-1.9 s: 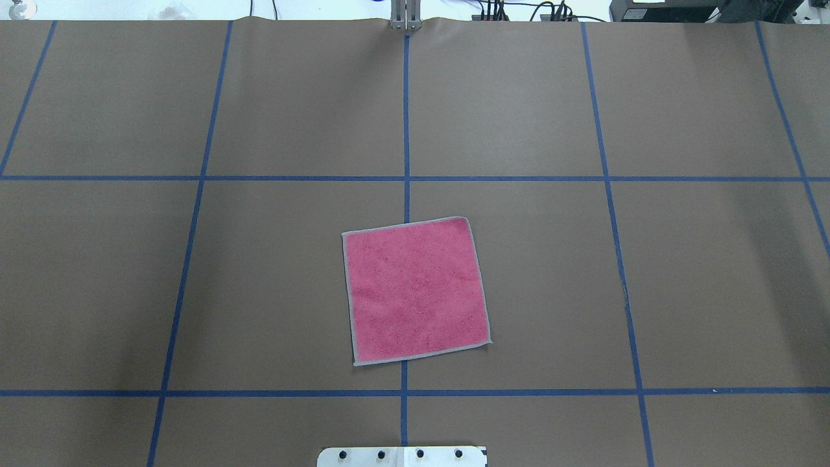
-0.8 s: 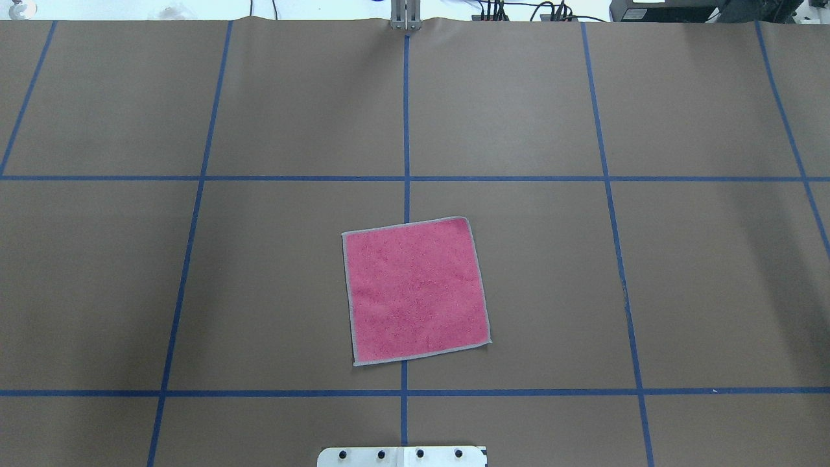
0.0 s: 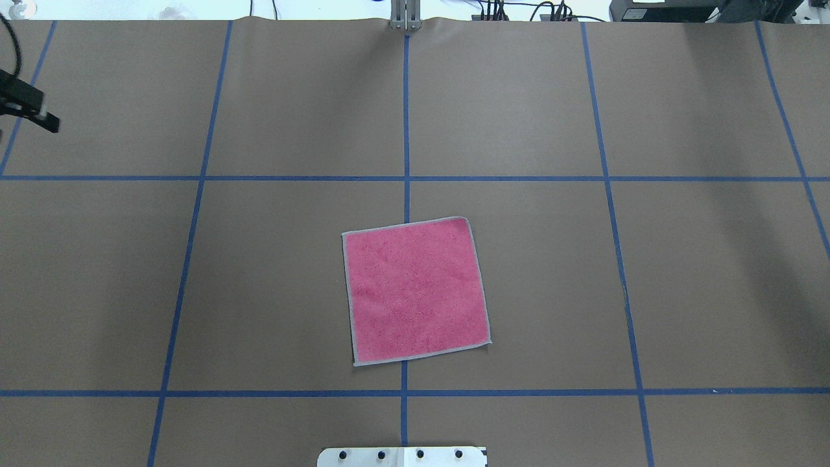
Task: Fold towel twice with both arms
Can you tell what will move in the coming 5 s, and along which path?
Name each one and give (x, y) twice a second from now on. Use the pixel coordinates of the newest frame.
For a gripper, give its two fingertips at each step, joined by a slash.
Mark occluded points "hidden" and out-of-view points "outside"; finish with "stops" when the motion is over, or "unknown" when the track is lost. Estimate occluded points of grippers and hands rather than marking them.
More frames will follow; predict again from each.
robot's left gripper: (3, 141)/(57, 131) (192, 209)/(242, 190) (296, 285)/(344, 264) (338, 338)/(385, 318) (340, 347)/(387, 329) (343, 347)/(388, 329) (345, 347)/(385, 332) (347, 354)/(385, 340) (351, 360)/(386, 347) (362, 360)/(391, 350) (369, 359)/(387, 352)
robot's right gripper: outside (746, 132)/(790, 144) (647, 172)/(686, 185) (588, 215)/(625, 227) (540, 242)/(578, 256) (501, 267)/(540, 281) stops

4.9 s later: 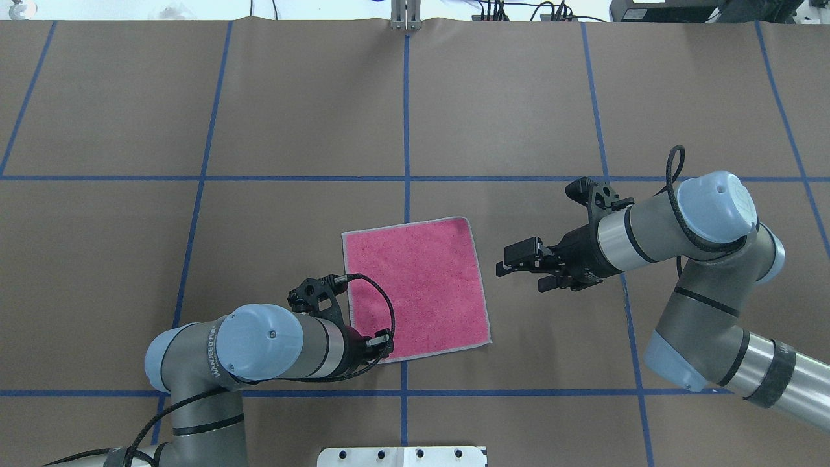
robot's right gripper: (499, 271)/(538, 286) (496, 273)/(535, 287) (486, 290)/(526, 303) (481, 309)/(519, 324) (468, 335)/(505, 350) (473, 333)/(506, 346) (469, 334)/(501, 346) (471, 336)/(497, 346) (471, 335)/(497, 345) (467, 334)/(489, 342) (479, 327)/(482, 328)

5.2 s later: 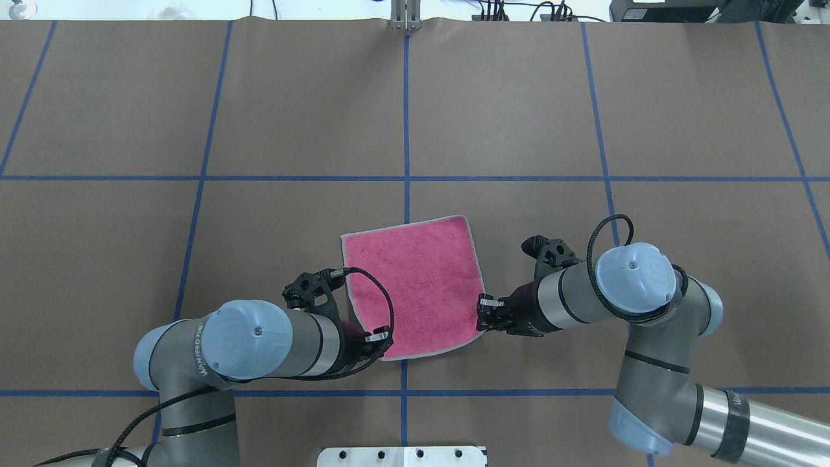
pink and grey towel: (415, 288) (414, 287) (409, 279) (409, 265) (410, 263) (410, 262) stops
robot's left gripper: (381, 351)/(381, 351) (375, 346)/(376, 346) (362, 317)/(363, 317) (360, 288)/(360, 288) (367, 273)/(367, 273) (359, 269)/(360, 269) (356, 267)/(356, 267) (352, 264)/(353, 263) (351, 264)/(352, 264) (351, 266)/(361, 261) (337, 267)/(377, 245)
robot's right gripper: (480, 325)/(480, 325) (472, 324)/(473, 324) (468, 305)/(468, 306) (467, 277)/(467, 277) (469, 263)/(469, 263) (468, 252)/(469, 252) (469, 244)/(469, 244) (467, 240)/(468, 241) (466, 241)/(467, 241) (452, 232)/(476, 246) (452, 218)/(489, 241)

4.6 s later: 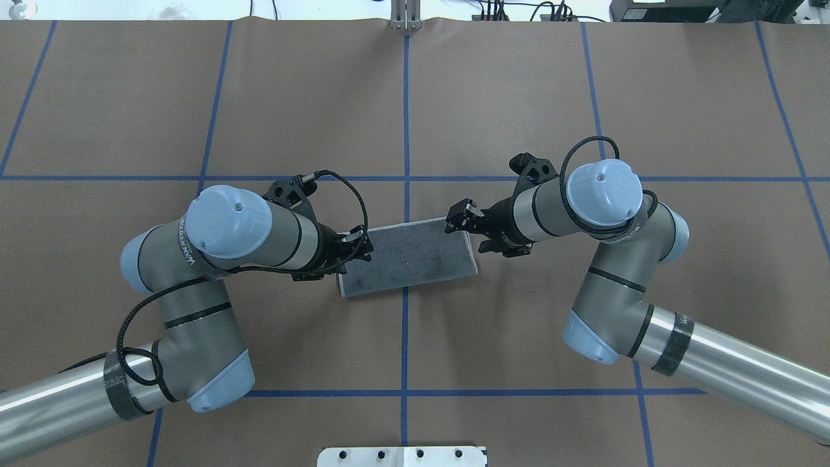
pink and grey towel: (406, 257) (406, 257) (406, 257) (406, 257) (406, 257) (406, 257) (405, 260) (405, 262) (403, 268) (390, 301) (384, 316)
robot's left gripper: (347, 268)/(367, 257) (338, 264)/(379, 241) (335, 245)/(377, 221) (332, 240)/(374, 215) (331, 238)/(373, 213) (332, 239)/(373, 213) (331, 238)/(372, 213) (330, 238)/(372, 213) (330, 237)/(371, 212) (328, 234)/(369, 209) (326, 229)/(367, 204)
robot's right gripper: (450, 229)/(481, 247) (453, 216)/(490, 239) (453, 224)/(490, 250) (452, 237)/(488, 262) (451, 244)/(487, 269) (453, 255)/(482, 276) (458, 261)/(478, 275) (473, 261)/(474, 262) (460, 281)/(460, 281) (419, 341)/(419, 342) (393, 368)/(393, 368)

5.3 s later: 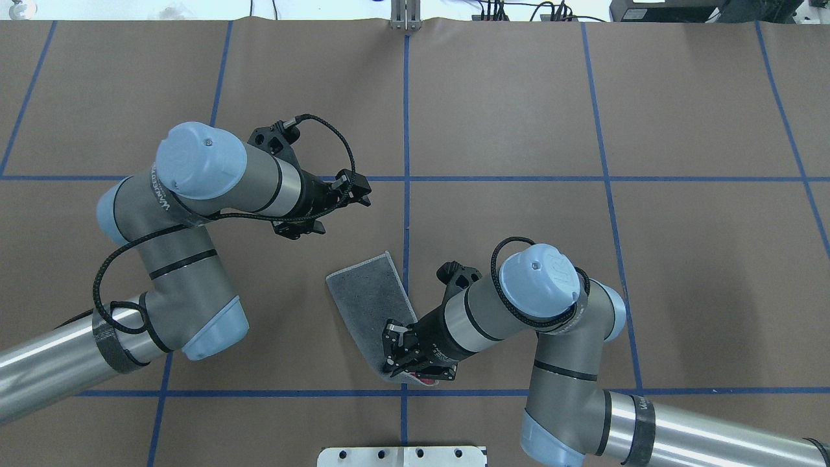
pink and grey towel: (383, 322) (383, 325) (383, 329) (384, 332) (384, 332) (384, 332) (385, 332) (387, 332) (393, 331) (396, 313) (397, 282)
robot's left gripper: (325, 227)/(366, 202) (325, 231)/(366, 205) (349, 257)/(372, 242) (358, 280)/(364, 276) (326, 285)/(364, 262) (318, 283)/(359, 259) (322, 283)/(357, 263) (345, 275)/(346, 274) (364, 268)/(364, 268) (391, 242)/(391, 241) (395, 202)/(396, 202)
robot's right gripper: (384, 366)/(391, 370) (380, 317)/(415, 342) (427, 244)/(468, 279) (442, 224)/(481, 260) (443, 223)/(481, 259) (444, 223)/(483, 258) (446, 222)/(484, 257) (449, 221)/(487, 256) (453, 219)/(491, 255) (459, 219)/(497, 254) (467, 221)/(504, 256)

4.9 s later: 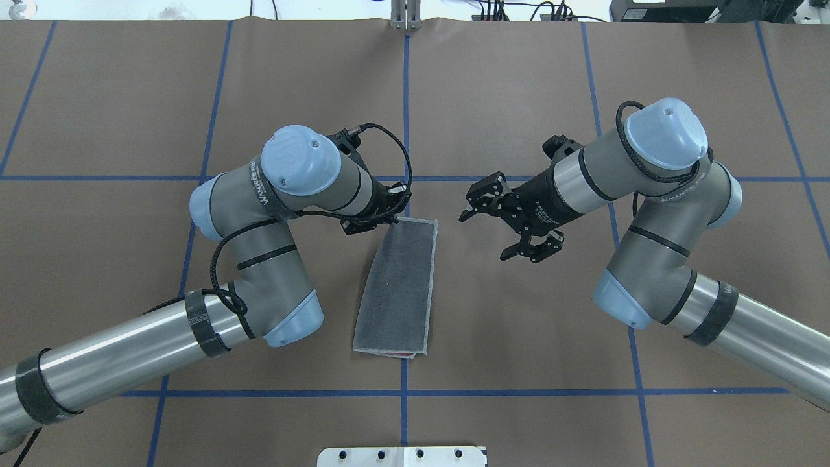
pink and grey towel: (397, 288) (396, 256) (396, 236) stops
robot's left gripper: (394, 209)/(395, 209) (389, 178)/(390, 177) (380, 169)/(405, 154) (382, 180)/(421, 155) (388, 203)/(427, 179) (377, 214)/(416, 192) (374, 216)/(413, 194) (371, 218)/(410, 196) (370, 218)/(408, 196) (377, 216)/(417, 193) (361, 227)/(402, 203)

